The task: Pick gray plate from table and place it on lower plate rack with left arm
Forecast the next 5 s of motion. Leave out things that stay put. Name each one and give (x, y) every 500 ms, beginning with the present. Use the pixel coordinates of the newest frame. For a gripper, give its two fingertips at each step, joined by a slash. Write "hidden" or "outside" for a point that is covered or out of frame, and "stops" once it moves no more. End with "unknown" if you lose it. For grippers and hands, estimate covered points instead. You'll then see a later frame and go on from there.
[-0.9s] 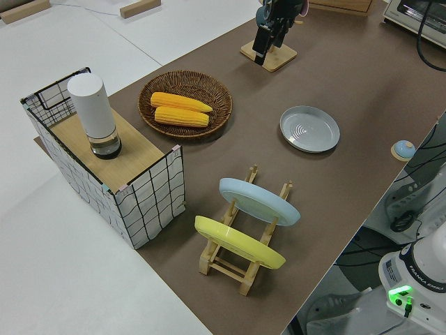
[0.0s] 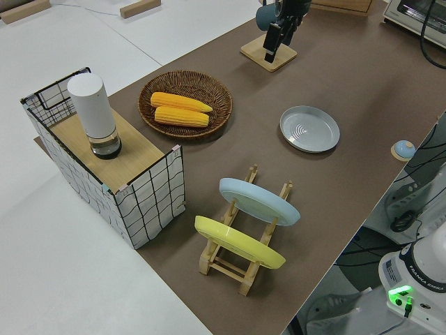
gray plate: (309, 129) (309, 129) (309, 129) (309, 129) (309, 129) (310, 128) (310, 128) (309, 126) (305, 122) (295, 115) (290, 108)
robot gripper: (269, 61)/(286, 45) (271, 69)/(287, 53) (273, 83)/(289, 66) (277, 106)/(292, 88) (281, 125)/(293, 107) (284, 132)/(293, 117) (287, 139)/(293, 127) (289, 143)/(293, 135) (290, 138)/(292, 135) (284, 128)/(286, 124) (280, 119)/(282, 115)

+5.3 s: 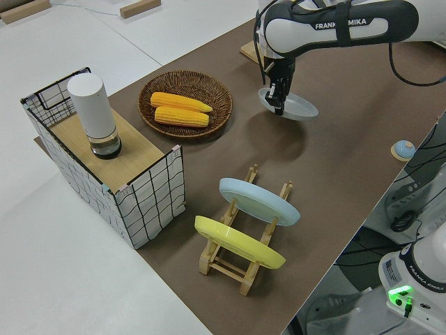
gray plate: (289, 104) (277, 123) (266, 142) (269, 149) (273, 157) (276, 163) (275, 168) stops
robot gripper: (279, 114)/(280, 111) (272, 124)/(273, 120) (265, 133)/(266, 130) (268, 136)/(269, 133) (272, 140)/(272, 136) (275, 140)/(276, 135) (278, 131)/(282, 126) (278, 115)/(283, 108) (273, 85)/(279, 74) (269, 69)/(283, 56) (266, 65)/(283, 51)

